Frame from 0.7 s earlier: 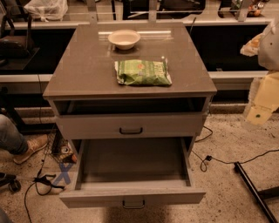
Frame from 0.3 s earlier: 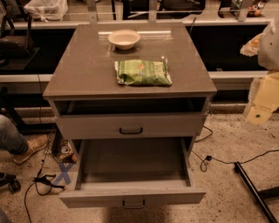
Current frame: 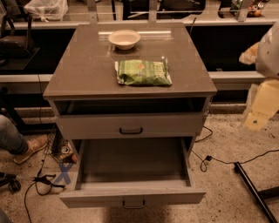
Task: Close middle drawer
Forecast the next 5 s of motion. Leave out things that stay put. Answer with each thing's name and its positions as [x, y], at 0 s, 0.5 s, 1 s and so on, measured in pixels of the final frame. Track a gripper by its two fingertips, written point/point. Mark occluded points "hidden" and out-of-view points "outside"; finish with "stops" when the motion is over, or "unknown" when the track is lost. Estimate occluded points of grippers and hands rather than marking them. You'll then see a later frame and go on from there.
gray drawer with black handle: [133, 172] [133, 172] [133, 172] [133, 172] [133, 172] [133, 172] [133, 172] [133, 172] [133, 172] [133, 170] [133, 166]
robot gripper: [248, 132]/[241, 60] [236, 166]/[240, 109] [229, 184]/[237, 135] [221, 191]/[230, 148] [204, 199]/[216, 164] [198, 207]/[212, 173] [196, 214]/[209, 185] [188, 220]/[201, 193] [180, 219]/[191, 199] [170, 211]/[178, 201] [158, 200]/[162, 195]

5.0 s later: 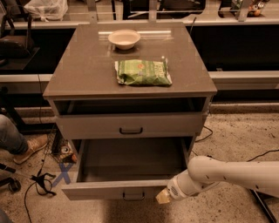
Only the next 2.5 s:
gray drawer with black handle: [133, 166] [133, 166] [133, 163] [133, 158] [133, 152] [133, 145]
robot gripper: [158, 200]/[162, 195] [158, 200]/[162, 195] [160, 198]/[163, 193] [159, 191]/[162, 187] [155, 178]/[158, 175] [151, 165]/[153, 162]

